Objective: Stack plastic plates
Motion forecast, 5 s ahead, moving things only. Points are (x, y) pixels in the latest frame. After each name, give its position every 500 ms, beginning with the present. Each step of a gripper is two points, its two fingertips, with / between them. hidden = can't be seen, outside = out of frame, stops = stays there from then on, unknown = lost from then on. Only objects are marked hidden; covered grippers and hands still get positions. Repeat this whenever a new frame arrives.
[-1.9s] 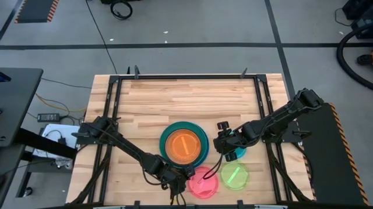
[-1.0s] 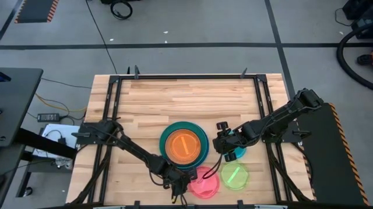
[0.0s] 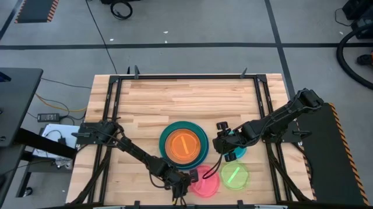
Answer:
translucent pink plate: (205, 181) (207, 175) (204, 166) (192, 150) (187, 144) (185, 143) stops
robot's left gripper: (190, 185)/(190, 185) (193, 184)/(193, 184) (193, 173)/(192, 173) (182, 158)/(182, 158) (181, 155)/(181, 156) (178, 155)/(178, 155) (180, 155)/(179, 158) (181, 155)/(179, 161) (180, 155)/(178, 161) (175, 150)/(174, 155) (173, 148)/(172, 154)
robot's right gripper: (217, 146)/(216, 140) (218, 144)/(217, 138) (218, 141)/(217, 135) (218, 140)/(217, 135) (218, 141)/(217, 135) (218, 141)/(217, 135) (219, 144)/(218, 138) (222, 143)/(221, 137) (224, 139)/(223, 134) (227, 136)/(226, 131) (228, 136)/(227, 131)

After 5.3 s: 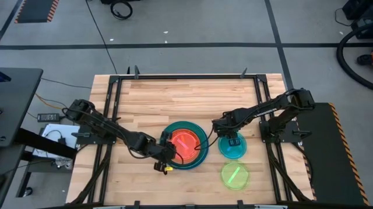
translucent blue plate: (233, 146) (233, 143) (229, 142) (222, 140) (212, 138) (203, 141) (200, 142) (195, 141) (188, 140) (184, 143) (185, 144)
robot's left gripper: (175, 149)/(173, 155) (172, 149)/(170, 155) (173, 150)/(171, 156) (174, 150)/(173, 156) (179, 150)/(177, 157) (184, 149)/(181, 155) (189, 146)/(185, 150) (184, 153)/(181, 157) (178, 151)/(175, 157) (178, 152)/(175, 158) (177, 154)/(175, 161)
robot's right gripper: (228, 134)/(227, 129) (230, 133)/(230, 131) (228, 130)/(228, 130) (223, 127)/(223, 127) (216, 124)/(216, 124) (209, 128)/(209, 128) (208, 129)/(208, 129) (203, 128)/(203, 128) (198, 128)/(198, 128) (189, 131)/(189, 131) (189, 131)/(190, 129)

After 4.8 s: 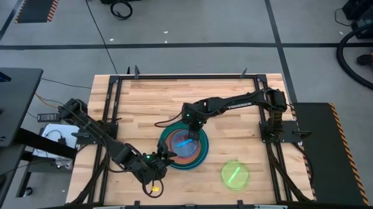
translucent green plate: (235, 175) (235, 175) (235, 175) (235, 175) (235, 175) (235, 175) (235, 175) (236, 174) (233, 169) (217, 161) (190, 149)
robot's left gripper: (177, 154)/(174, 161) (177, 153)/(175, 160) (174, 145)/(173, 152) (176, 140)/(177, 147) (182, 145)/(182, 152) (181, 149)/(181, 156) (180, 148)/(180, 156) (181, 151)/(181, 158) (181, 156)/(180, 163) (177, 164)/(176, 172) (177, 164)/(176, 172)
robot's right gripper: (190, 131)/(190, 130) (195, 131)/(195, 129) (214, 144)/(213, 141) (225, 153)/(224, 150) (230, 159)/(229, 156) (231, 160)/(230, 157) (234, 163)/(232, 158) (233, 160)/(233, 160) (231, 155)/(231, 155) (220, 148)/(220, 148) (197, 137)/(197, 137)

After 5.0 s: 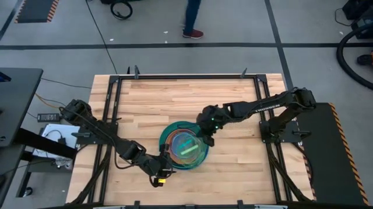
translucent green plate: (190, 149) (184, 144) stops
robot's left gripper: (177, 164)/(176, 172) (177, 168)/(175, 176) (176, 172)/(174, 180) (175, 166)/(175, 174) (176, 160)/(176, 168) (174, 157)/(173, 165) (166, 140)/(166, 148) (155, 126)/(156, 133) (148, 120)/(149, 127) (149, 124)/(149, 130) (148, 126)/(149, 133)
robot's right gripper: (197, 137)/(197, 137) (188, 132)/(188, 132) (192, 132)/(192, 132) (192, 135)/(192, 132) (197, 135)/(198, 132) (206, 121)/(206, 117) (223, 108)/(224, 104) (226, 107)/(227, 103) (236, 105)/(237, 102) (234, 109)/(234, 106) (238, 104)/(239, 101)

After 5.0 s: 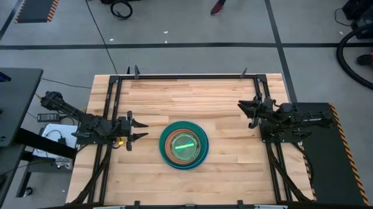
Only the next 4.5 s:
robot's left gripper: (148, 126)/(149, 133) (149, 130)/(149, 136) (147, 135)/(145, 142) (144, 133)/(142, 140) stops

